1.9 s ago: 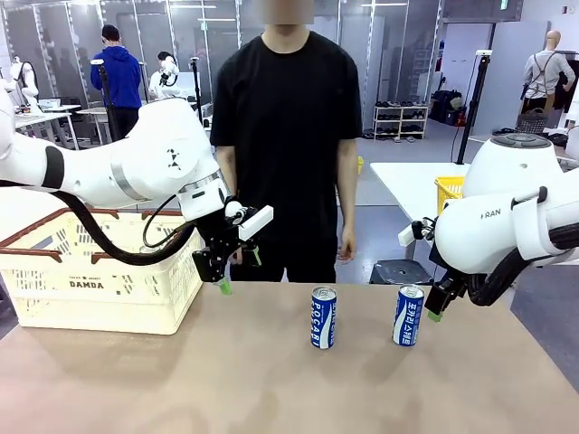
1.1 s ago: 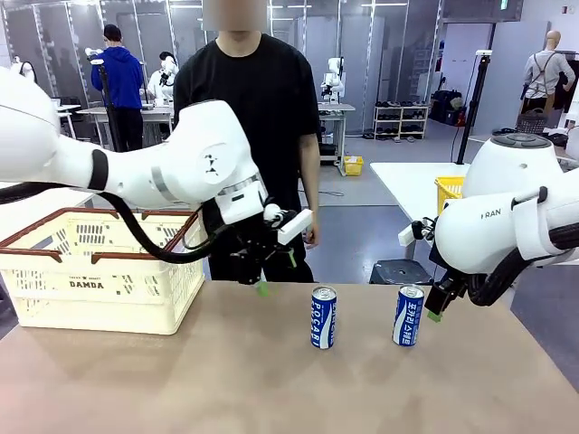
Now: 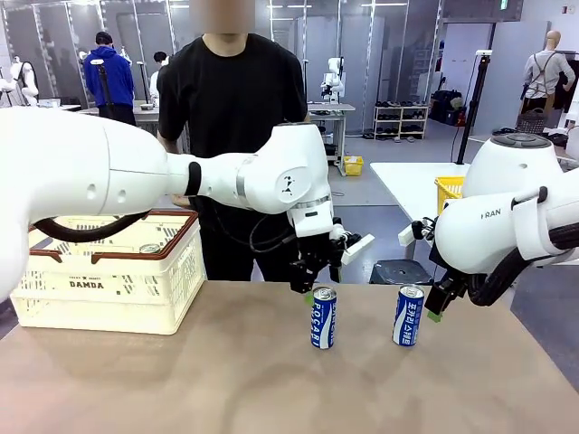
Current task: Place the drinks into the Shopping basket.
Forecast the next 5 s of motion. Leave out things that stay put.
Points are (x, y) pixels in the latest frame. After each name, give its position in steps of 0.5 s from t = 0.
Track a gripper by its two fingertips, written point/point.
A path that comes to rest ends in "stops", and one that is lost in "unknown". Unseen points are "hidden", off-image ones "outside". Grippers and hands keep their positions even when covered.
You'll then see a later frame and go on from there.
blue Pocari Sweat can: (323, 318) (323, 318) (323, 318) (323, 318) (324, 318) (327, 307) (298, 266) (231, 236) (192, 229) (186, 231) (180, 224)
robot's left gripper: (311, 303)/(337, 282) (313, 314)/(340, 296) (311, 319)/(336, 301) (315, 319)/(333, 306) (321, 317)/(328, 312) (320, 311)/(335, 300) (291, 260)/(306, 249) (225, 237)/(240, 223) (180, 231)/(192, 215) (177, 236)/(190, 220) (176, 235)/(188, 219)

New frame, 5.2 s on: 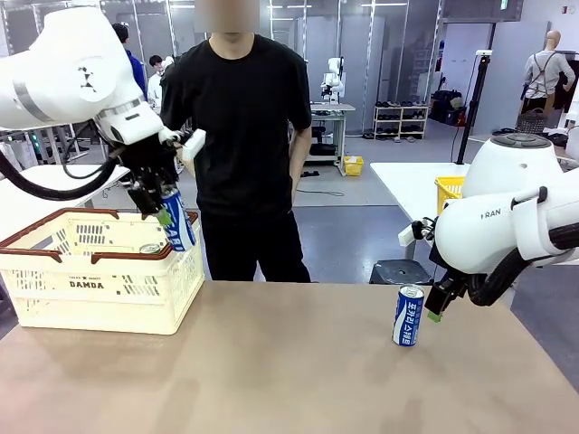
blue Pocari Sweat can: (175, 220) (153, 201) (148, 210) (148, 227) (147, 236) (146, 246) (144, 257) (141, 268) (143, 273) (147, 277) (150, 280)
robot's left gripper: (166, 221)/(175, 206) (141, 193)/(145, 180) (145, 214)/(149, 202) (144, 234)/(150, 223) (146, 236)/(152, 225) (143, 253)/(149, 242) (138, 270)/(147, 260) (137, 274)/(146, 263) (139, 274)/(148, 263) (149, 281)/(159, 270) (151, 282)/(161, 271)

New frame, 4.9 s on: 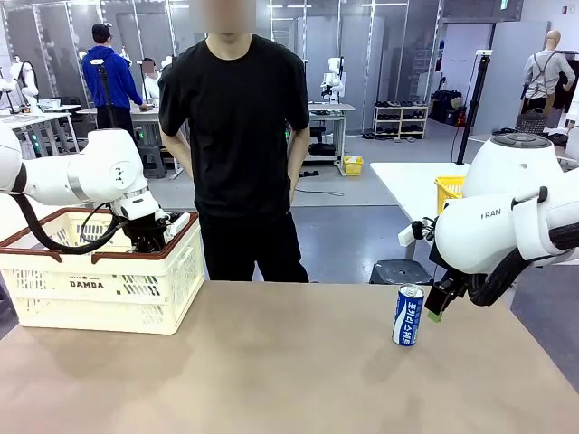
robot's left gripper: (152, 282)/(162, 271) (144, 282)/(155, 271) (135, 285)/(151, 268) (132, 285)/(149, 268) (133, 286)/(150, 269) (133, 285)/(150, 268) (129, 264)/(147, 246) (110, 233)/(129, 212) (77, 276)/(107, 249) (57, 326)/(95, 296) (58, 326)/(96, 295)

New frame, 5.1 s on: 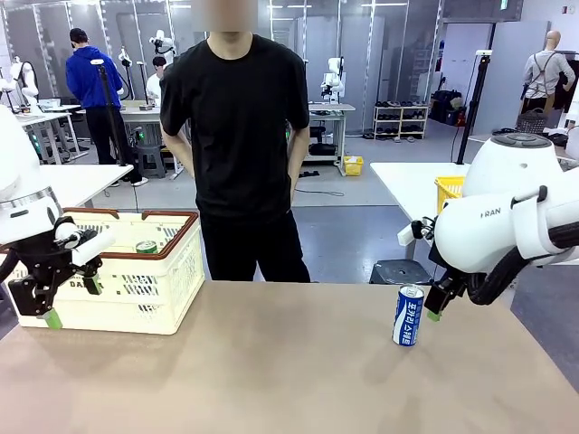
blue Pocari Sweat can: (408, 316) (408, 316) (408, 316) (408, 316) (408, 316) (408, 316) (409, 313) (397, 306) (354, 305) (327, 326) (313, 341)
robot's right gripper: (456, 296)/(433, 317) (434, 273)/(415, 294) (424, 273)/(409, 292) (420, 287)/(406, 305) (417, 295)/(405, 313) (414, 299)/(406, 314) (412, 303)/(408, 312) (406, 295)/(399, 308) (356, 287)/(350, 303) (326, 315)/(323, 334) (314, 324)/(313, 344)

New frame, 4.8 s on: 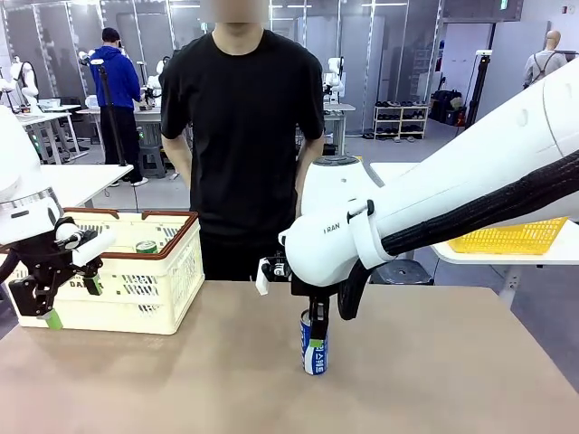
robot's left gripper: (59, 327)/(96, 296) (59, 327)/(96, 296) (59, 327)/(96, 296) (59, 327)/(96, 296) (59, 327)/(96, 296) (59, 327)/(96, 296) (59, 327)/(96, 296) (59, 327)/(96, 296) (59, 327)/(96, 296) (85, 323)/(120, 290) (202, 313)/(225, 276)
robot's right gripper: (316, 325)/(315, 345) (313, 324)/(313, 344) (309, 321)/(308, 341) (306, 321)/(305, 342) (306, 311)/(304, 341) (319, 303)/(319, 332) (367, 287)/(367, 315) (442, 285)/(445, 311) (450, 287)/(451, 313) stops

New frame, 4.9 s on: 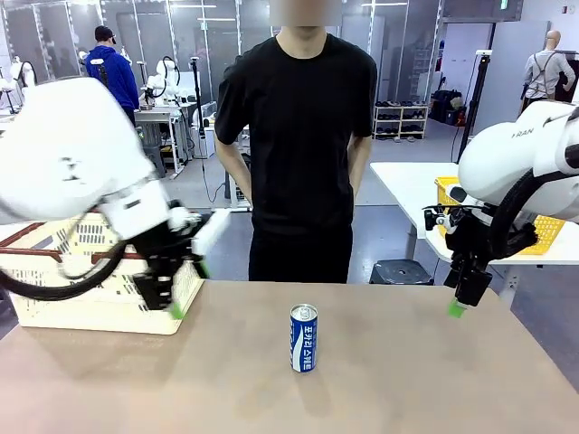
blue Pocari Sweat can: (303, 338) (303, 338) (303, 338) (303, 338) (303, 338) (303, 338) (303, 338) (303, 338) (304, 339) (301, 325) (297, 303)
robot's left gripper: (176, 316)/(203, 280) (269, 302)/(283, 270) (286, 304)/(297, 274) (285, 303)/(296, 272) (289, 320)/(300, 290) (301, 335)/(311, 307) (301, 345)/(309, 317) (303, 349)/(309, 324) (305, 346)/(309, 330) (308, 340)/(309, 338) (309, 343)/(314, 325)

